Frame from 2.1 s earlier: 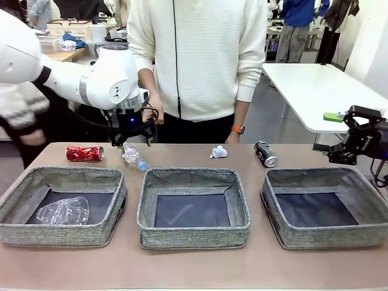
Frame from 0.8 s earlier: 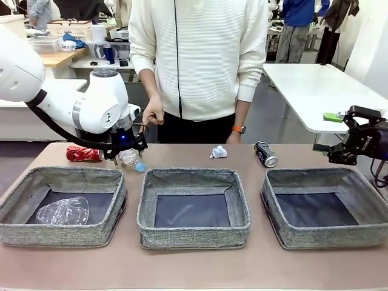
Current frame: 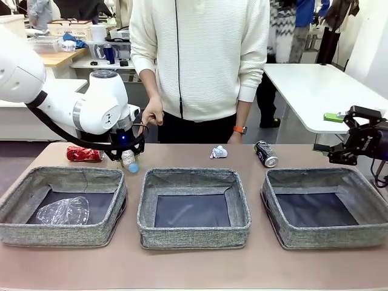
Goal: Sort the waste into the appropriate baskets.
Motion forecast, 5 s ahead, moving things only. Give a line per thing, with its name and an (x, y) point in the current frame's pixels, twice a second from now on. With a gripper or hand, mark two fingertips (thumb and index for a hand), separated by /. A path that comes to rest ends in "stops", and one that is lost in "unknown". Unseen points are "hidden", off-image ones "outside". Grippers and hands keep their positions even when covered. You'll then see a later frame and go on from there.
clear plastic bottle with blue cap: (129, 159) (127, 156) (124, 147) (107, 133) (92, 176) (99, 176) (152, 154) (207, 104) (210, 67) (211, 43) (209, 41)
hand on the left: (152, 119)/(139, 136) (150, 120)/(139, 136) (149, 120)/(140, 136) (152, 145)/(145, 153) (146, 144)/(140, 153) stops
hand on the right: (228, 144)/(233, 153) (227, 144)/(233, 153) (226, 144)/(231, 153) (218, 144)/(223, 153) (211, 143)/(217, 151) (210, 145)/(215, 153) (209, 144)/(215, 151) (207, 143)/(213, 151) (207, 143)/(213, 151) (209, 143)/(215, 150) (213, 143)/(219, 150)
robot's left gripper: (132, 163)/(126, 165) (134, 161)/(123, 164) (132, 152)/(120, 156) (118, 136)/(103, 140) (108, 182)/(89, 185) (111, 176)/(92, 179) (175, 155)/(151, 157) (220, 114)/(194, 114) (219, 79)/(194, 78) (220, 54)/(193, 55) (221, 56)/(194, 56)

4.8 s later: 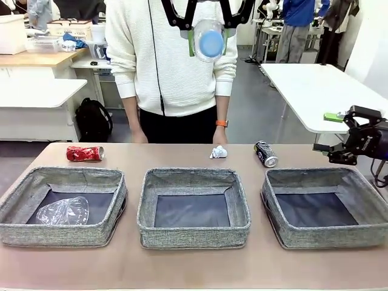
clear plastic bottle with blue cap: (209, 41) (210, 41) (210, 41) (210, 41) (210, 41) (194, 48) (117, 85) (55, 119) (52, 144) (50, 170) (62, 186)
hand on the left: (147, 144)/(141, 153) (147, 144)/(141, 153) (153, 139)/(150, 147) (152, 125)/(150, 131) (113, 135)/(89, 146) (114, 135)/(88, 145) (113, 136)/(87, 146) (112, 137)/(86, 148) (112, 138)/(87, 149) (113, 139)/(88, 151) (114, 140)/(90, 151)
hand on the right: (213, 142)/(219, 149) (214, 143)/(220, 150) (216, 143)/(221, 151) (221, 144)/(226, 152) (231, 144)/(235, 152) (234, 144)/(239, 152) (233, 144)/(238, 153) stops
robot's left gripper: (220, 55)/(193, 56) (221, 56)/(194, 56) (221, 56)/(194, 56) (221, 56)/(194, 56) (221, 56)/(194, 56) (221, 56)/(194, 56) (170, 73)/(147, 71) (59, 142)/(35, 139) (48, 172)/(25, 177) (65, 181)/(44, 186) (69, 168)/(42, 176)

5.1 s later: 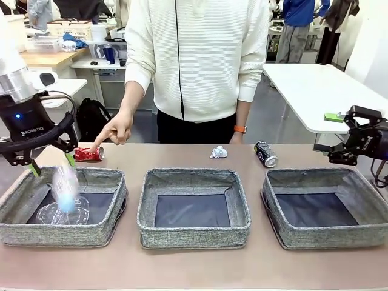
clear plastic bottle with blue cap: (65, 189) (53, 196) (65, 192) (60, 199) stops
hand on the left: (115, 140)/(91, 152) (118, 140)/(93, 151) (136, 134)/(132, 145) (150, 143)/(145, 151) (150, 144)/(144, 153) (147, 144)/(142, 153) (153, 144)/(147, 153) (158, 144)/(152, 153) stops
hand on the right: (230, 144)/(235, 153) (230, 144)/(235, 152) (226, 144)/(231, 152) (214, 144)/(220, 152) (211, 144)/(217, 152) (212, 144)/(218, 151) (217, 143)/(223, 150) (221, 142)/(229, 148) (210, 110)/(218, 129) (204, 113)/(216, 133) (204, 113)/(218, 133)
robot's left gripper: (71, 165)/(41, 174) (76, 160)/(37, 172) (80, 155)/(41, 168) (80, 107)/(59, 138) outside/(6, 145) outside stops
robot's right gripper: (313, 146)/(323, 117) (313, 146)/(323, 117) (313, 146)/(323, 117) (313, 146)/(323, 117) (313, 146)/(323, 117) (313, 146)/(323, 117) (313, 146)/(323, 117) (313, 146)/(323, 117) (313, 146)/(323, 117) (313, 146)/(323, 117) (306, 146)/(312, 118)

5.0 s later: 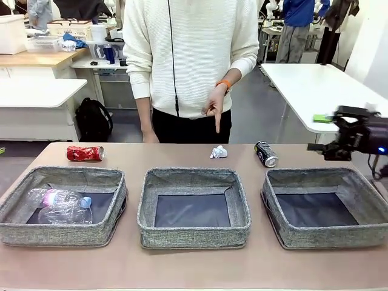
robot's right gripper: (306, 146)/(312, 118) (241, 143)/(222, 133) (246, 164)/(225, 161) (247, 158)/(224, 157) (236, 151)/(215, 151) (234, 154)/(214, 155) (229, 153)/(209, 154) (222, 155)/(210, 156) (220, 154)/(212, 154) (219, 154)/(216, 154) (219, 156)/(217, 156)

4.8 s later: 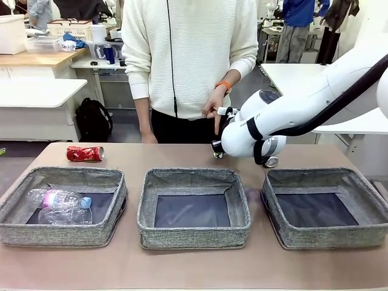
crumpled white paper: (219, 153) (234, 159) (269, 159) (247, 137) (226, 114) (206, 88) (198, 61) (197, 50) stops
hand on the left: (157, 144)/(150, 153) (156, 144)/(149, 153) (149, 144)/(144, 153) (149, 144)/(144, 153) (149, 144)/(144, 153) (159, 144)/(152, 153) (168, 144)/(161, 153) (165, 144)/(157, 153) (162, 144)/(154, 153) stops
hand on the right: (203, 115)/(216, 135) (208, 121)/(209, 133) (220, 144)/(226, 151) (220, 144)/(225, 152) (219, 144)/(225, 152) (225, 144)/(230, 153) (234, 145)/(239, 154) (230, 145)/(235, 154) (226, 144)/(231, 154) (225, 144)/(230, 153) (218, 129)/(224, 133)
robot's right gripper: (219, 154)/(216, 154) (234, 161)/(232, 161) (268, 164)/(265, 163) (262, 173)/(259, 172) (233, 132)/(229, 131) (203, 95)/(197, 94) (203, 65)/(196, 65) (200, 59)/(194, 58) stops

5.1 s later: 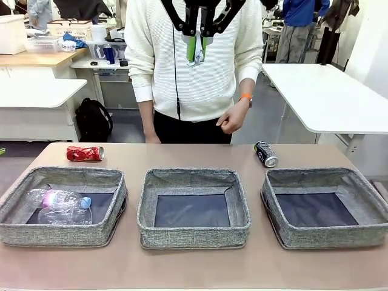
crumpled white paper: (196, 50) (196, 50) (196, 50) (212, 54) (278, 101) (324, 155) (335, 179) (333, 181) (316, 207) (306, 223) (306, 223)
hand on the left: (161, 145)/(153, 154) (160, 145)/(153, 154) (159, 144)/(152, 153) (159, 144)/(152, 153) (159, 144)/(152, 153) (159, 144)/(152, 153) (159, 144)/(152, 153) (159, 144)/(152, 153) (159, 144)/(152, 153) (156, 144)/(150, 153) (148, 144)/(143, 153)
hand on the right: (217, 125)/(223, 128) (250, 126)/(271, 134) (269, 127)/(301, 138) (270, 128)/(302, 141) (272, 130)/(303, 142) (272, 130)/(303, 143) (271, 131)/(302, 144) (272, 131)/(302, 144) (272, 131)/(302, 144) (236, 127)/(250, 135) (213, 136)/(218, 142)
robot's right gripper: (200, 59)/(194, 58) (200, 59)/(194, 58) (200, 59)/(194, 58) (202, 60)/(196, 60) (288, 101)/(283, 100) (334, 174)/(329, 173) (334, 183)/(330, 181) (348, 184)/(322, 172) (344, 181)/(322, 169) (345, 173)/(316, 154) (321, 128)/(317, 92)

